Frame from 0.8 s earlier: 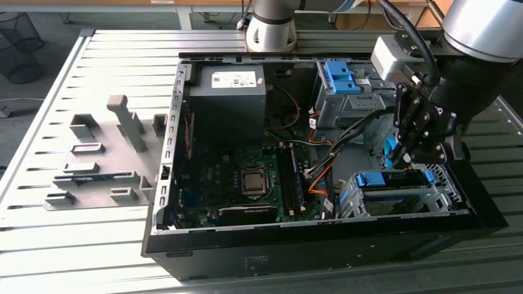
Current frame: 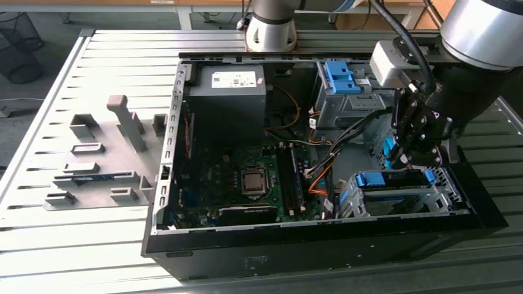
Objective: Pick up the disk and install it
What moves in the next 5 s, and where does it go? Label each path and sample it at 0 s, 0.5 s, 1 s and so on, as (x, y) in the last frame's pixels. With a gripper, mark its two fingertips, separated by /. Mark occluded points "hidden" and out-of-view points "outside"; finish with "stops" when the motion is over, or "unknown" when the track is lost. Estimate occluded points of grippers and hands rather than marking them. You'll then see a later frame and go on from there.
black robot gripper: (389, 161)/(394, 166) (389, 164)/(393, 169) (389, 166)/(393, 171) (388, 167)/(392, 172) (388, 169)/(393, 174) (389, 170)/(393, 175) stops

